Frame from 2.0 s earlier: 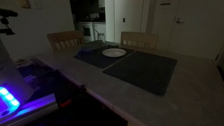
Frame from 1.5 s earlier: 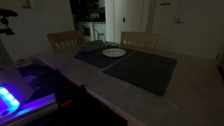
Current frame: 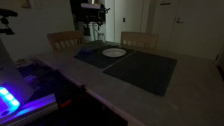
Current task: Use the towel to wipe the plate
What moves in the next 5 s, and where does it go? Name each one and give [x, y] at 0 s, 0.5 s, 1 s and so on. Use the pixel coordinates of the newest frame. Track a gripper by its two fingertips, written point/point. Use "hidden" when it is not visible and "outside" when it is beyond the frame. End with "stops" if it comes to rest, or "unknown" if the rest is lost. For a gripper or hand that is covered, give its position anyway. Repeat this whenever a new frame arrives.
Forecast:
blue towel: [86, 51] [86, 51] [86, 51] [86, 51] [86, 51] [87, 50] [87, 50] [90, 50] [97, 48] [105, 47] [114, 48]
gripper: [99, 30]/[89, 30] [95, 35]/[86, 34] [94, 36]/[85, 35] [91, 44]/[81, 43] [92, 47]/[83, 48] [96, 49]/[87, 50] [93, 50]/[88, 50] [94, 50]/[93, 50] [102, 48]/[100, 48] [110, 46]/[109, 47] [119, 47]/[118, 48]

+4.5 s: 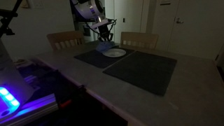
blue towel: [105, 47] [114, 48] [115, 52] [113, 52] [112, 52] [112, 51] [112, 50] [112, 50] [112, 50] stops
gripper: [110, 46]/[109, 47] [119, 47]/[117, 48] [119, 51]/[118, 52] [116, 54]/[115, 55] [114, 53]/[113, 54] [114, 52]/[113, 52] [114, 51]/[113, 51] [115, 50]/[114, 50] [116, 52]/[115, 51] [116, 54]/[115, 53] [116, 54]/[115, 54]

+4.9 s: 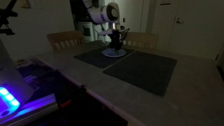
blue towel: [113, 52] [110, 51] [108, 50] [110, 49] [115, 50] [113, 52] [108, 51] [103, 48] [98, 46] [92, 44] [90, 47]
white plate: [114, 53] [112, 52] [111, 52] [111, 53] [112, 53] [113, 53] [111, 52] [109, 52] [107, 51] stops
gripper: [117, 55]/[116, 55] [109, 53]/[108, 52] [109, 51]/[108, 50] [113, 51]/[112, 50] [118, 52]/[117, 52] [117, 54]/[116, 54] [112, 54]/[111, 54] [109, 51]/[108, 51] [100, 47]/[100, 47] [96, 44]/[95, 44] [93, 48]/[92, 48]

